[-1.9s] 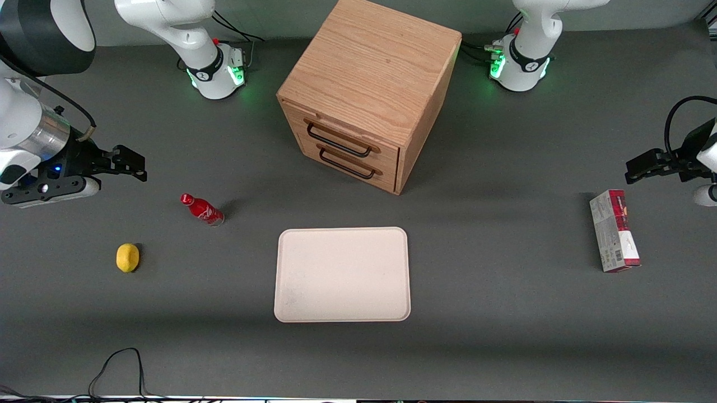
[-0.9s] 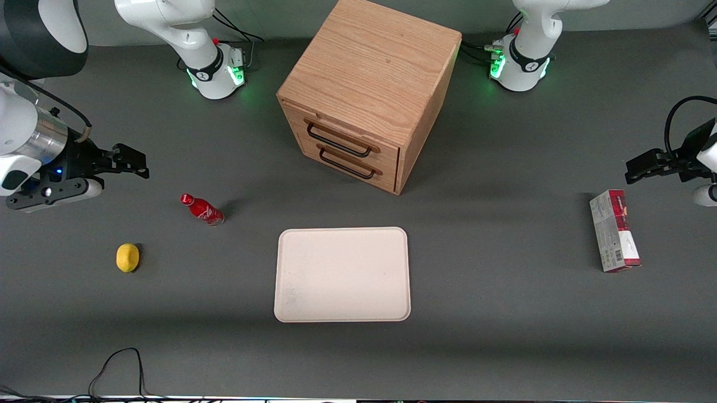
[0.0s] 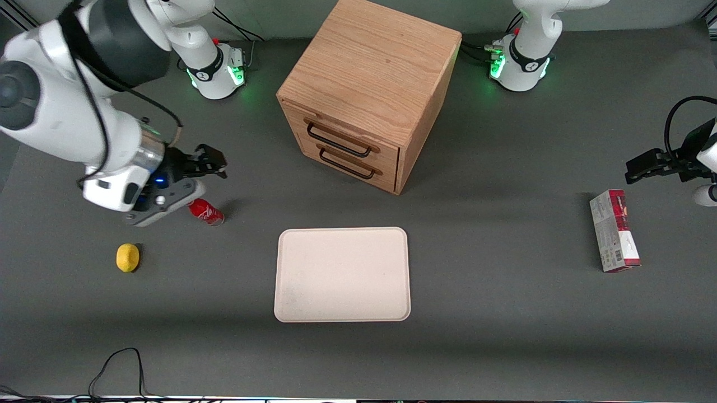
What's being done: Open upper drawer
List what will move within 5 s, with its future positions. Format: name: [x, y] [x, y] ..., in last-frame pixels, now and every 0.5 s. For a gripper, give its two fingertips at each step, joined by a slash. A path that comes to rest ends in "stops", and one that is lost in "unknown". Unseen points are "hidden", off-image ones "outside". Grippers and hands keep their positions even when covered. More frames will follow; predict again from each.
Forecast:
gripper: [187, 196]/[225, 175] [258, 195]/[290, 169] [293, 184]/[320, 157] [305, 178]/[330, 151] [309, 169]/[332, 141] [310, 166]/[333, 138] [312, 164]/[335, 136] [315, 168]/[336, 140] [315, 171]/[336, 143] [313, 177]/[333, 149] [307, 186]/[328, 158]

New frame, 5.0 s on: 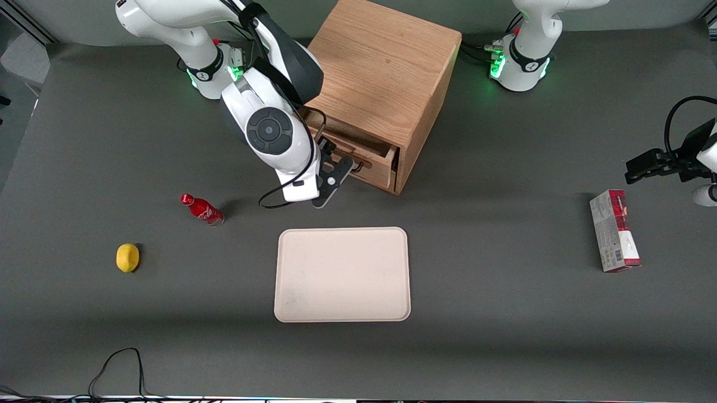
wooden upper drawer with black handle: [356, 109] [352, 116] [346, 126] [343, 132] [340, 138] [337, 144] [333, 151] [329, 157] [326, 163] [324, 167] [321, 173]
gripper: [307, 186]/[328, 158] [300, 195]/[322, 167] [295, 205]/[318, 178] [295, 214]/[317, 187] [287, 222]/[310, 194] [283, 225]/[307, 198] [274, 235]/[298, 208] [271, 241]/[295, 214] [265, 249]/[290, 221] [264, 253]/[289, 225] [260, 260]/[286, 233]

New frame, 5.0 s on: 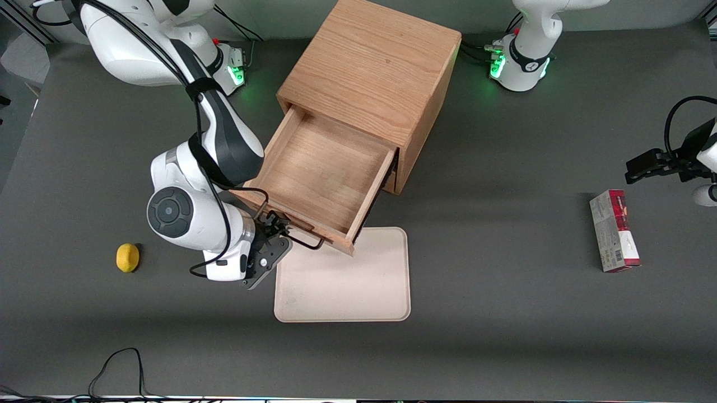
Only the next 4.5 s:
gripper: [260, 259]/[286, 232] [256, 264]/[283, 238] [257, 265]/[283, 239] [257, 266]/[283, 240] [243, 261]/[270, 235] [203, 240]/[232, 212] [149, 202]/[183, 180] [110, 181]/[150, 170] [89, 167]/[130, 158] [93, 169]/[134, 159]

